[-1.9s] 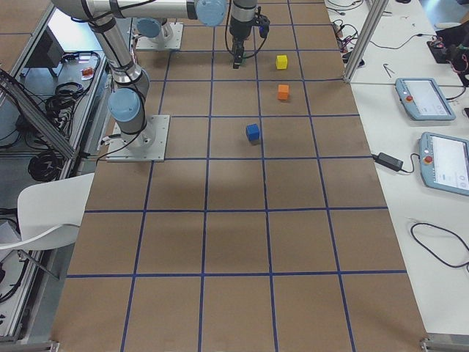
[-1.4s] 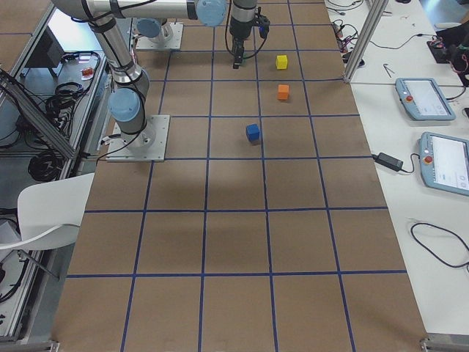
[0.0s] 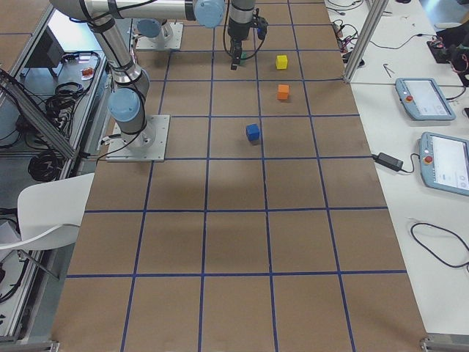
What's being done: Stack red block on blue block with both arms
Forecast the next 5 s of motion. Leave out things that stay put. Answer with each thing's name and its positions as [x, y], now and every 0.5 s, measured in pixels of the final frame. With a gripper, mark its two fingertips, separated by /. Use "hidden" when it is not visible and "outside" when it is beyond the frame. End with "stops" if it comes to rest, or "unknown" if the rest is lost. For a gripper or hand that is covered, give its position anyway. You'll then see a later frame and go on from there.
red block: hidden hidden hidden hidden hidden hidden hidden [256, 45] [256, 62] [256, 72] [257, 74]
robot's left gripper: outside outside outside [246, 9]/[248, 17] [246, 24]/[247, 32] [243, 30]/[244, 37] [250, 31]/[251, 36] [258, 44]/[258, 49] [256, 65]/[257, 70] [259, 68]/[261, 74] [266, 45]/[269, 53]
robot's right gripper: [232, 55]/[233, 70] [232, 57]/[233, 72] [233, 58]/[234, 72] [232, 58]/[233, 72] [232, 58]/[232, 72] [231, 58]/[232, 72] [231, 58]/[232, 72] [231, 58]/[232, 72] [232, 58]/[233, 73] [234, 59]/[235, 74] [242, 64]/[243, 78]

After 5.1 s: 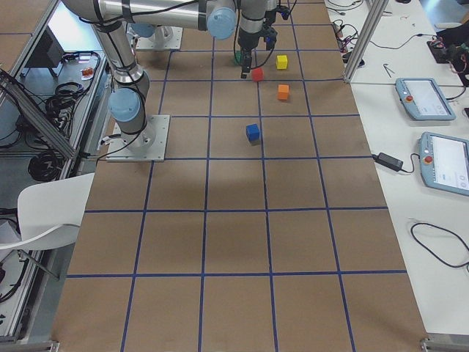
red block: [257, 74] [257, 74] [257, 74] [257, 74] [257, 74] [257, 74] [257, 74] [258, 72] [258, 70] [258, 72] [256, 90]
robot's left gripper: [266, 40]/[269, 48] [261, 8]/[261, 16] outside outside stops
robot's right gripper: [243, 64]/[244, 78] [255, 60]/[258, 73] [257, 55]/[259, 67] [253, 59]/[256, 71] [252, 63]/[254, 75] [252, 66]/[255, 77] [254, 67]/[256, 78] [254, 70]/[256, 76] [255, 61]/[257, 68] [256, 66]/[257, 74] [249, 88]/[251, 96]

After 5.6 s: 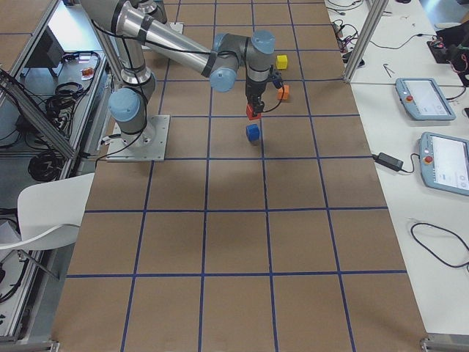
red block: [254, 111] [253, 116] [252, 120] [254, 123] stops
robot's right gripper: [250, 108]/[254, 116] [248, 113]/[252, 122] [248, 116]/[252, 124] [253, 119]/[257, 128] [252, 121]/[256, 130] [250, 121]/[254, 129] [250, 121]/[254, 129] [249, 121]/[254, 130] [249, 115]/[255, 129] [246, 96]/[251, 111] [246, 64]/[249, 79]

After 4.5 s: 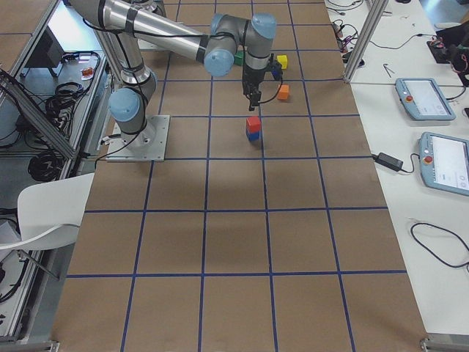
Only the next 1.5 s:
robot's right gripper: [246, 94]/[251, 109] [246, 63]/[249, 78] [243, 56]/[245, 70] [243, 54]/[243, 68]

